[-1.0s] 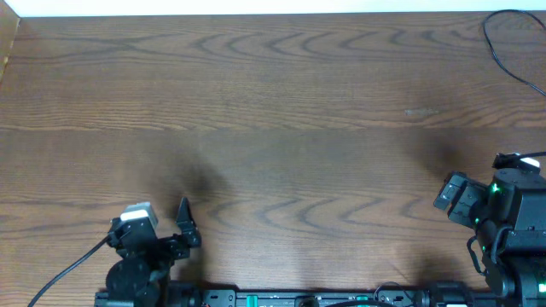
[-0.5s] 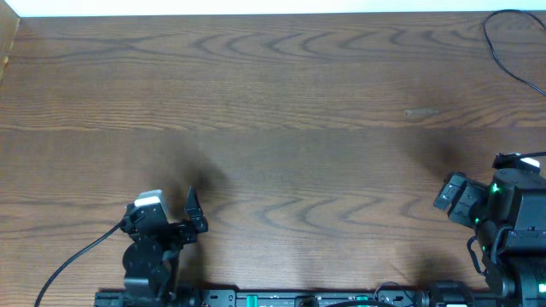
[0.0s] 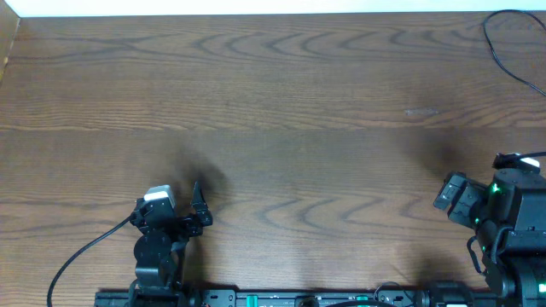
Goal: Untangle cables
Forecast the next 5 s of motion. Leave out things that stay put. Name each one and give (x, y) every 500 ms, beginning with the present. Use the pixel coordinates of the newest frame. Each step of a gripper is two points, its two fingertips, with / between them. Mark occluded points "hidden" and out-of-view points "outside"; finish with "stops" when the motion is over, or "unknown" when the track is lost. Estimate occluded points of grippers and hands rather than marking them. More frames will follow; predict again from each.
robot's left gripper: (155, 191)/(198, 185) (152, 180)/(195, 173) (143, 179)/(186, 169) (150, 175)/(195, 172) stops
robot's right gripper: (450, 177)/(503, 197) (450, 177)/(503, 197) (450, 177)/(503, 197) (449, 177)/(503, 197) (449, 177)/(503, 197) (449, 177)/(503, 197) (450, 177)/(503, 197) (457, 170)/(512, 190) (435, 168)/(487, 176) (427, 167)/(479, 170) (423, 164)/(474, 166)

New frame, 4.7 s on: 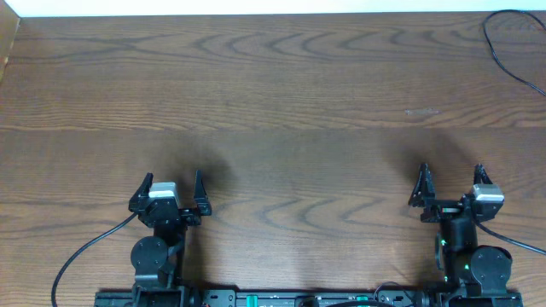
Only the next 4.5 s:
robot's right gripper: (423, 164)/(474, 166) (425, 164)/(477, 166) (418, 174)/(467, 177) (415, 178)/(464, 179) stops

